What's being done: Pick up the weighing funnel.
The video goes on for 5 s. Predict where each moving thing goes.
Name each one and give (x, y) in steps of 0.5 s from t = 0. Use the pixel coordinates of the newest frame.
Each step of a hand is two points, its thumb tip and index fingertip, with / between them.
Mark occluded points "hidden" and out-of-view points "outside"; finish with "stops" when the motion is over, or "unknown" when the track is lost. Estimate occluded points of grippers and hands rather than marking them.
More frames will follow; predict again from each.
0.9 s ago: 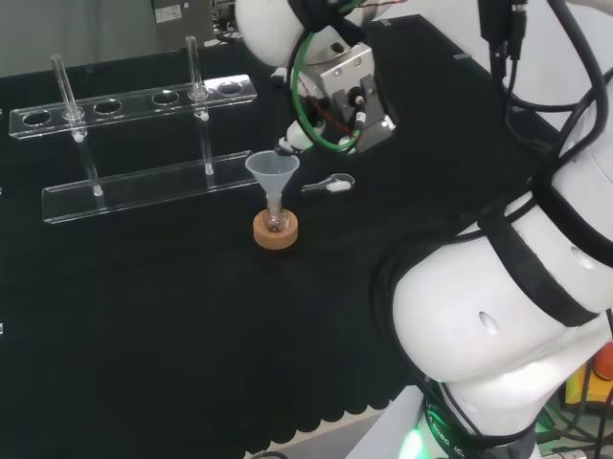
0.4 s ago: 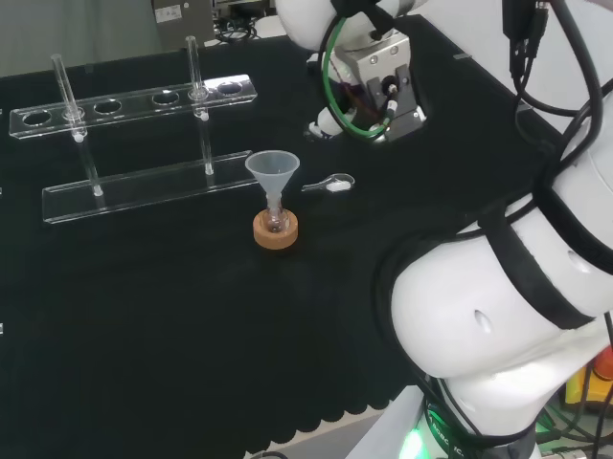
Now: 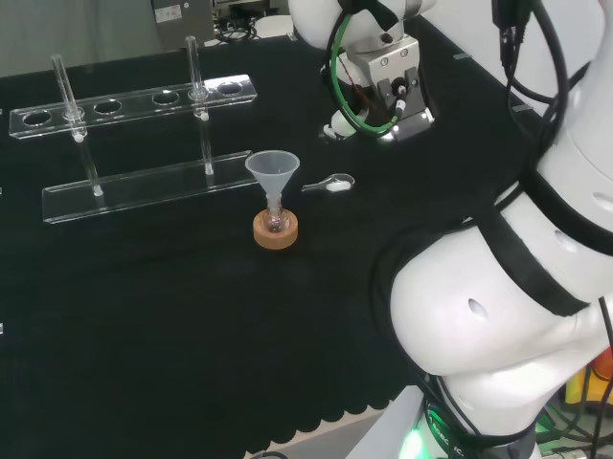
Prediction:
five-fingered robot hand: (324, 137)/(328, 74) (334, 146)/(338, 90) (335, 167)/(338, 119) (335, 180)/(338, 136) (334, 186)/(336, 145) (333, 193)/(335, 154) (333, 196)/(334, 159) (332, 198)/(333, 163) (332, 197)/(333, 161) (332, 197)/(334, 164) (330, 197)/(333, 168)

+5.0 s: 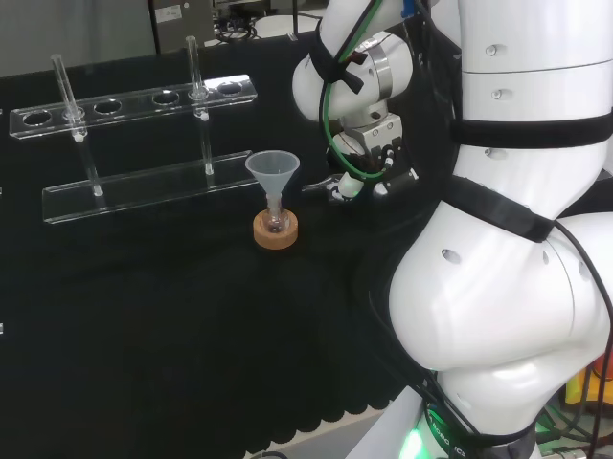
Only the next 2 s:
clear glass weighing funnel: (329, 184) (329, 184) (329, 184) (332, 171) (346, 151)
five-fingered robot hand: (330, 197)/(333, 168) (331, 198)/(334, 173) (331, 196)/(333, 175) (335, 181)/(338, 161) (349, 163)/(352, 142)

